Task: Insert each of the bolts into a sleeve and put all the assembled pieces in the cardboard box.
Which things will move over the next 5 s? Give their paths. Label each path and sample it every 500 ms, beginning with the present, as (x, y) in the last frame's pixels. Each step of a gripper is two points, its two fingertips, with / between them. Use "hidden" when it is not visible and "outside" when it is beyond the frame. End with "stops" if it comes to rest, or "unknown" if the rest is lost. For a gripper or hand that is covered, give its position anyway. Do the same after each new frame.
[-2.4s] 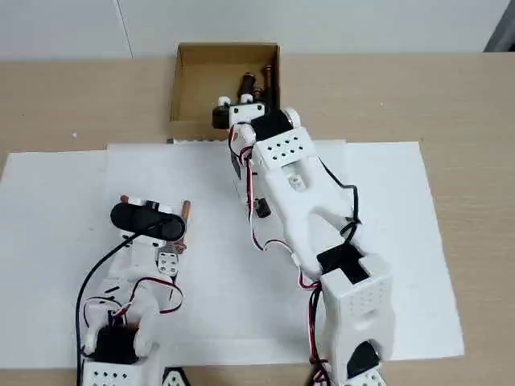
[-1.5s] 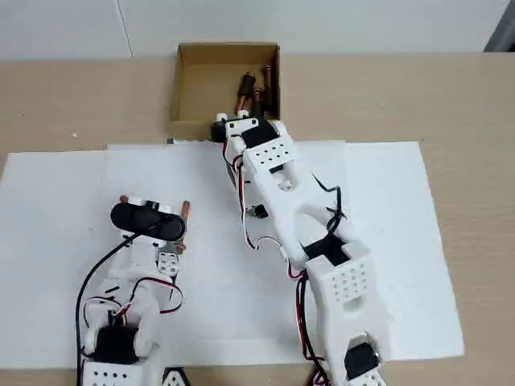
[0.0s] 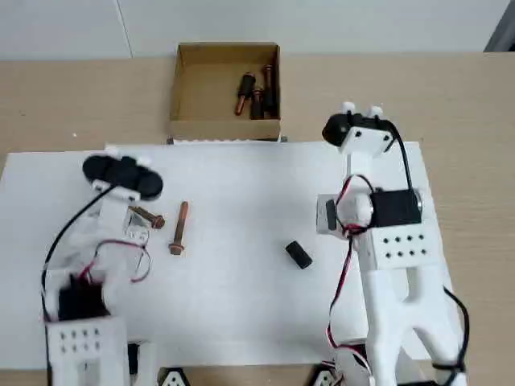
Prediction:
copper bolt: (143, 211) (143, 211) (143, 211) (143, 211) (145, 211) (148, 209) (157, 200) (170, 188) (192, 163) (191, 170) (198, 187)
black sleeve: hidden hidden hidden hidden hidden hidden hidden (348, 211) (351, 220) (344, 240) hidden
left gripper: (123, 204)/(134, 211) (130, 202)/(134, 216) (138, 200)/(134, 220) (145, 198)/(134, 224) (149, 202)/(141, 221) (153, 204)/(150, 216) (163, 195)/(163, 206) (175, 182)/(178, 192) (195, 153)/(204, 160) (186, 160)/(200, 162) (182, 176)/(198, 172)
right gripper: (342, 216)/(359, 214) (345, 217)/(362, 216) (348, 219)/(365, 218) (351, 221)/(368, 220) (351, 221)/(368, 220) (351, 221)/(368, 220) (346, 220)/(364, 219) (339, 217)/(356, 216) (339, 226)/(360, 225) (332, 235)/(354, 232) (289, 239)/(307, 229)

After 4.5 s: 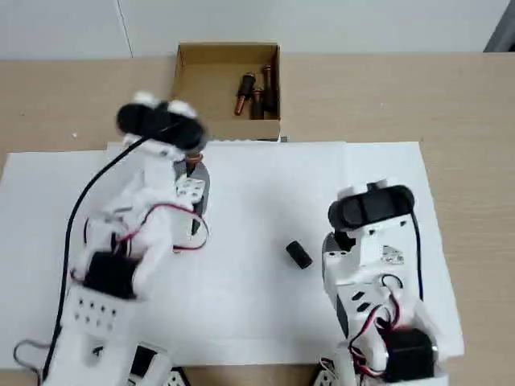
copper bolt: (191, 170) (198, 187) (207, 200) (208, 201) (213, 204) (218, 207) (222, 207) (227, 216) (237, 236) (250, 239) (259, 234)
black sleeve: (344, 240) hidden (267, 227) (250, 228) (246, 231) (245, 233) (244, 235) (245, 236) hidden (246, 235) (255, 230)
left gripper: (186, 160)/(200, 162) (182, 176)/(198, 172) (187, 192)/(206, 186) (187, 193)/(206, 186) (192, 195)/(211, 188) (198, 197)/(218, 191) (203, 197)/(222, 192) (208, 206)/(227, 201) (217, 226)/(237, 222) (216, 223)/(244, 227) (193, 212)/(228, 220)
right gripper: (332, 235)/(354, 232) (289, 239)/(307, 229) (261, 235)/(277, 222) (242, 234)/(259, 220) (238, 235)/(255, 221) (237, 237)/(253, 222) (237, 238)/(252, 224) (237, 238)/(253, 223) (237, 239)/(253, 224) (238, 237)/(253, 220) (247, 232)/(262, 216)

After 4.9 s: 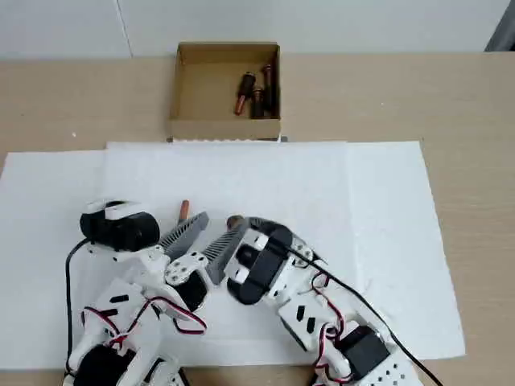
copper bolt: (249, 239) (295, 214) hidden hidden hidden hidden hidden hidden hidden (230, 94) (230, 94)
black sleeve: (245, 235) (292, 209) (295, 181) (280, 134) hidden hidden hidden hidden hidden (230, 86) (230, 86)
left gripper: (205, 213)/(245, 223) (146, 207)/(160, 208) (147, 210)/(161, 212) stops
right gripper: (238, 236)/(252, 219) (282, 216)/(301, 203) (284, 185)/(304, 176) (271, 138)/(290, 130) (243, 104)/(259, 94) (226, 94)/(239, 81) (217, 94)/(230, 76) (220, 88)/(241, 69) (240, 110)/(264, 95) (260, 157)/(286, 146) (278, 210)/(305, 198)

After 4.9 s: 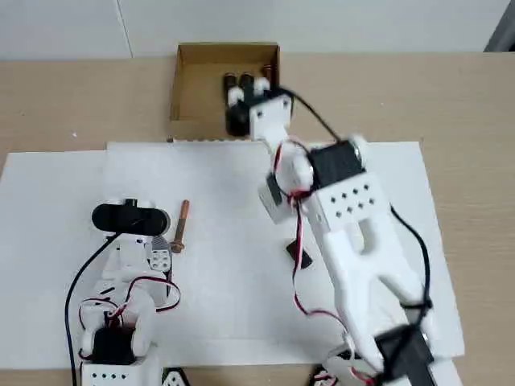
black sleeve: (299, 254) hidden hidden hidden hidden (287, 198) (305, 214) (326, 235) (339, 248) (345, 255) (345, 256)
left gripper: (148, 212)/(161, 215) (148, 212)/(161, 215) (148, 212)/(161, 215) (148, 212)/(161, 215) (148, 212)/(161, 215) (148, 212)/(161, 215) (143, 212)/(156, 214) (136, 211)/(150, 213) (143, 219)/(161, 223) (158, 232)/(184, 242) (150, 227)/(175, 234)
right gripper: (277, 203)/(303, 191) (285, 242)/(310, 229) (289, 260)/(312, 247) (291, 258)/(308, 247) (286, 235)/(303, 225) (281, 211)/(299, 202) (296, 223)/(315, 215) (316, 244)/(337, 237) (326, 251)/(349, 246) (331, 250)/(354, 247) (332, 249)/(354, 245)

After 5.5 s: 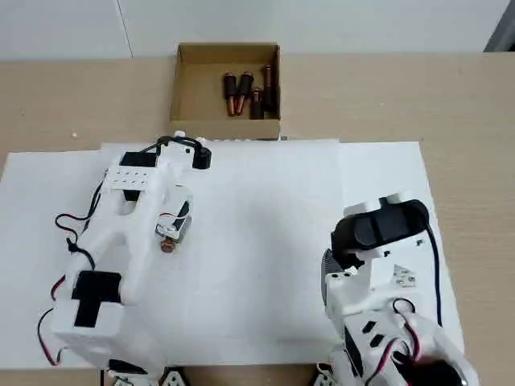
copper bolt: (173, 227) (171, 226) (164, 213) (159, 211) (157, 211) (159, 218) (159, 220) (159, 220) (159, 220) (159, 220) (177, 204)
left gripper: (158, 233)/(178, 241) (161, 234)/(173, 238) (160, 223)/(171, 220) (163, 220)/(171, 210) (163, 219)/(166, 206) (149, 217)/(164, 200) (144, 210)/(167, 208) (141, 200)/(172, 223) (151, 198)/(153, 232) (163, 205)/(164, 236) (180, 191)/(183, 216)

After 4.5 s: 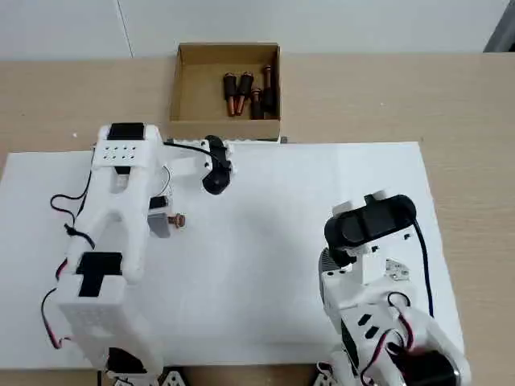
copper bolt: (159, 220) (177, 204) (194, 188) (212, 173) (207, 183) (202, 193) (199, 190) (196, 185) (211, 195) (234, 213) (247, 224)
black sleeve: (340, 254) (340, 254) (340, 254) (340, 254) hidden hidden hidden (246, 226) stops
left gripper: (163, 205)/(164, 236) (180, 191)/(183, 216) (197, 178)/(203, 195) (214, 164)/(222, 174) (203, 172)/(216, 177) (192, 181)/(210, 180) (185, 181)/(204, 176) (179, 180)/(200, 172) (193, 189)/(214, 180) (215, 206)/(235, 199) (220, 209)/(248, 208)
right gripper: (327, 250)/(349, 245) (327, 250)/(349, 245) (327, 250)/(349, 245) (327, 250)/(349, 245) (314, 246)/(335, 239) (301, 241)/(321, 232) (270, 237)/(289, 225) (239, 233)/(256, 218) (238, 228)/(253, 212) stops

